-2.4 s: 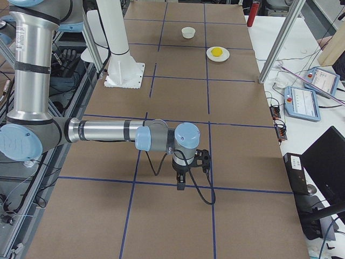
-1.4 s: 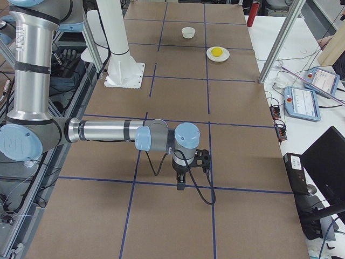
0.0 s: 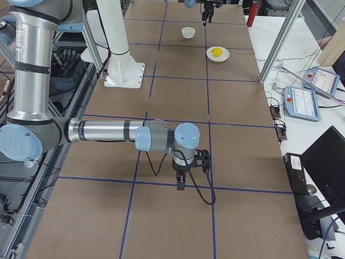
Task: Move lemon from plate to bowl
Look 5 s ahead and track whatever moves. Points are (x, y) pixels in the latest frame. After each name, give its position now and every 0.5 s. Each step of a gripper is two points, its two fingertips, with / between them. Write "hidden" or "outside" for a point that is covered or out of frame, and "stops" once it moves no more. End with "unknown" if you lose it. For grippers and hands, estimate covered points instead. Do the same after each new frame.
yellow lemon: (217, 52) (217, 52) (217, 52) (217, 52) (217, 52) (211, 46) (203, 38) (195, 29) (192, 28) (189, 27) (188, 28)
right gripper: (204, 26)/(210, 23) (208, 35)/(212, 32) (212, 44)/(215, 40) (216, 53)/(217, 49) (217, 55)/(217, 51) (211, 50)/(212, 46) (203, 41)/(203, 38) (194, 32)/(195, 29) (192, 31)/(192, 28) (189, 31)/(190, 27) (189, 27)/(190, 24)

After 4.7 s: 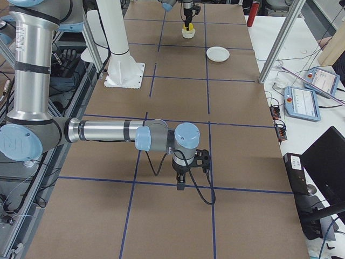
right gripper: (188, 30)/(189, 27) (189, 24)/(190, 20) (191, 17)/(192, 14) (192, 13)/(193, 9) outside outside outside outside outside outside outside

